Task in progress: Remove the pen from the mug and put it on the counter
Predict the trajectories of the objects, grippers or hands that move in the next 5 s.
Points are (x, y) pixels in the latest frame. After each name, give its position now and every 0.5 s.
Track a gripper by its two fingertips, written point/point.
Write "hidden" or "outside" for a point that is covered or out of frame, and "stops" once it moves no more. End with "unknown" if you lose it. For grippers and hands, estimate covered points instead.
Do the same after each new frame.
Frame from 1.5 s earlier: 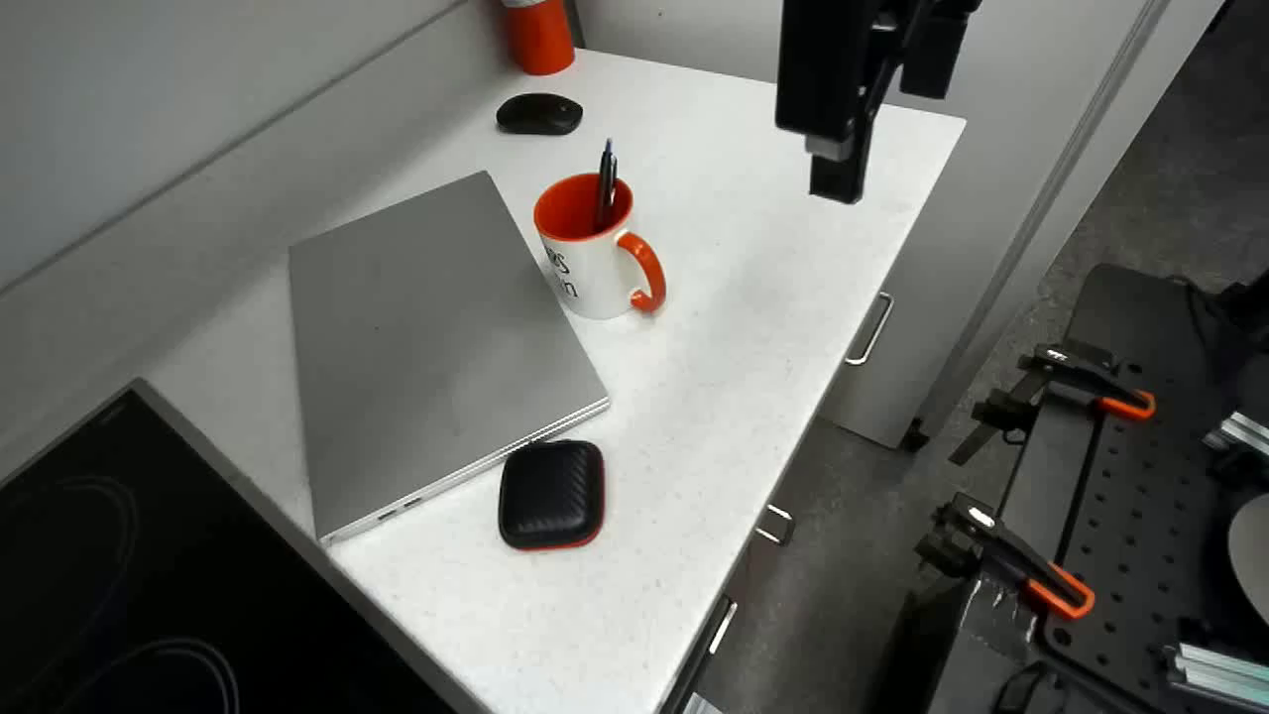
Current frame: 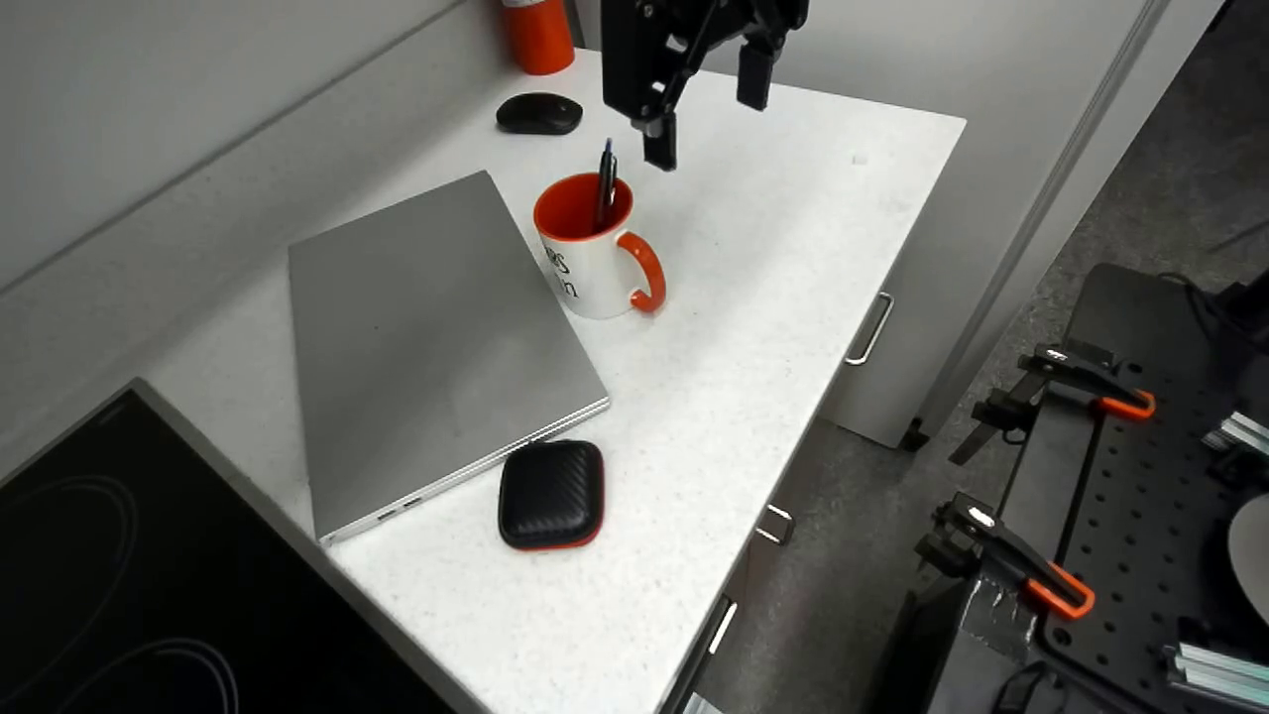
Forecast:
black pen: (603, 212) (603, 212) (603, 212) (603, 212) (603, 212) (603, 212) (602, 200) (601, 182) (573, 69) (696, 10) (727, 36)
gripper: (748, 104)/(664, 159) (720, 116)/(637, 167) (658, 127)/(573, 157) (649, 135)/(567, 163) (645, 152)/(565, 179) (632, 167)/(570, 186) (608, 175)/(593, 179) (598, 149)/(587, 151) outside outside outside

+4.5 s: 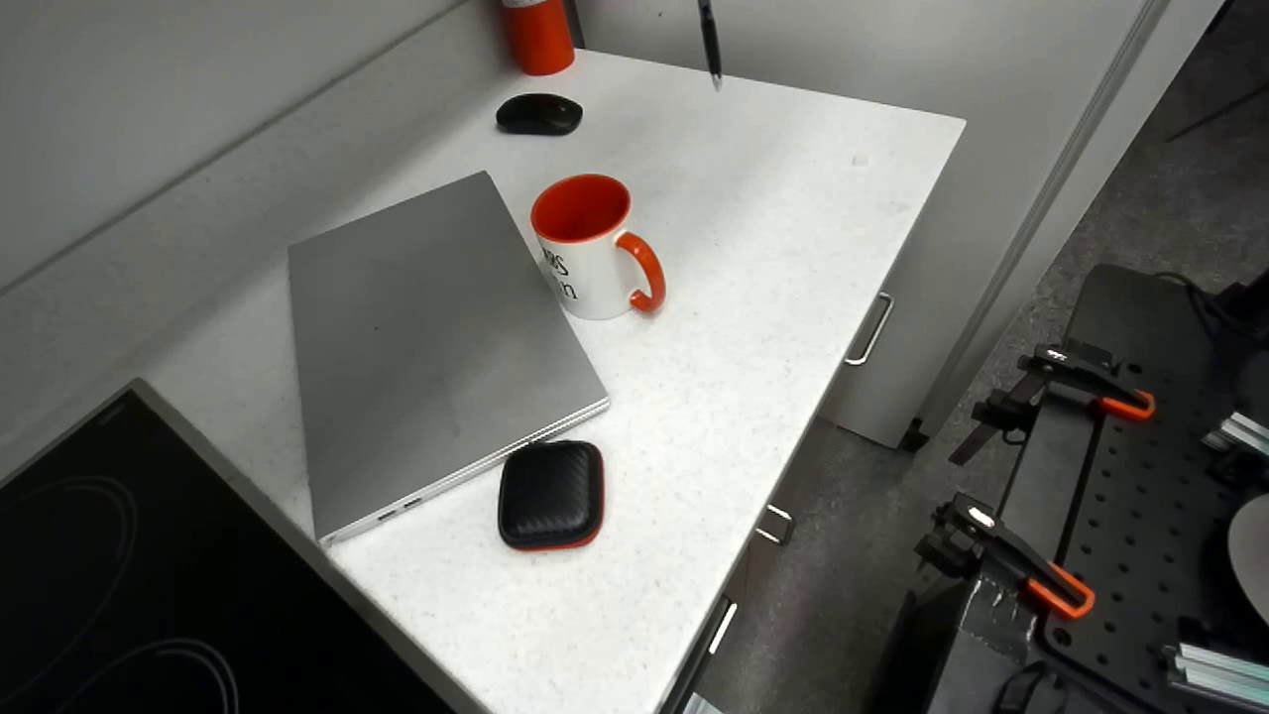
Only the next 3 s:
black pen: (704, 6) (729, 40) (744, 99) (724, 142) (716, 156) (733, 161) (742, 159)
gripper: outside outside (727, 57)/(718, 65) (697, 108)/(688, 115) (688, 123)/(679, 130) (699, 114)/(654, 145) (706, 101)/(641, 144)

